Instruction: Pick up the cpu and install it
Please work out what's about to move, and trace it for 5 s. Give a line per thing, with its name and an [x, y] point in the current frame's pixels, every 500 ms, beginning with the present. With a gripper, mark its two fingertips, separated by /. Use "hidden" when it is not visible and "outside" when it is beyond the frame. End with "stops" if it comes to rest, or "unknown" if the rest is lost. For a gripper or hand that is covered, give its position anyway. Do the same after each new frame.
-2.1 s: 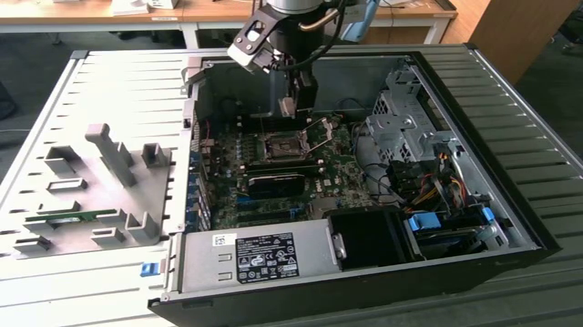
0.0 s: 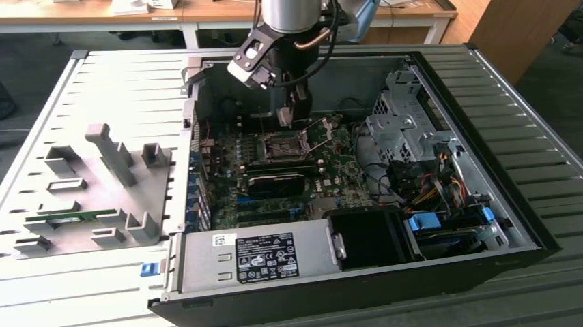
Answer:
square silver CPU: [288, 115] [286, 117] [285, 119] [285, 121] [284, 123] [284, 125] [284, 127] [283, 129] [283, 131] stops
gripper: [301, 131]/[295, 113] [298, 133]/[293, 115] [297, 135]/[292, 117] [297, 137]/[291, 119] [296, 140]/[291, 122] [296, 142]/[290, 124] [295, 144]/[290, 126] [295, 145]/[290, 128] [294, 147]/[289, 130] stops

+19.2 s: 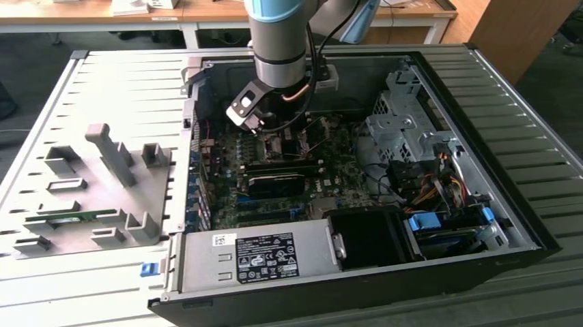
gripper: [291, 161]/[288, 143] [292, 160]/[289, 143] [292, 160]/[289, 143] [293, 160]/[290, 143] [293, 161]/[289, 142] [293, 160]/[289, 141] [292, 158]/[289, 139] [292, 154]/[290, 143] [291, 148]/[290, 145] stops

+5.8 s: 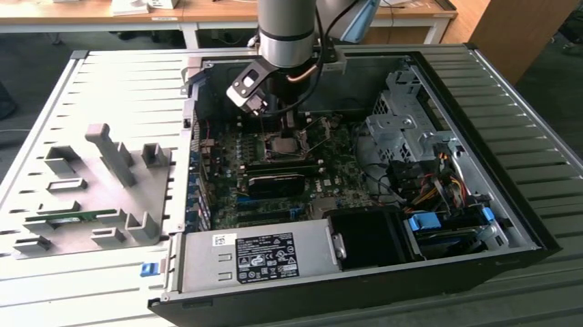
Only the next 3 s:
gripper: [290, 142]/[290, 141] [290, 140]/[289, 139] [290, 139]/[289, 138] [289, 137]/[289, 136] [289, 136]/[289, 135] [289, 133]/[289, 132] [290, 128]/[289, 127]

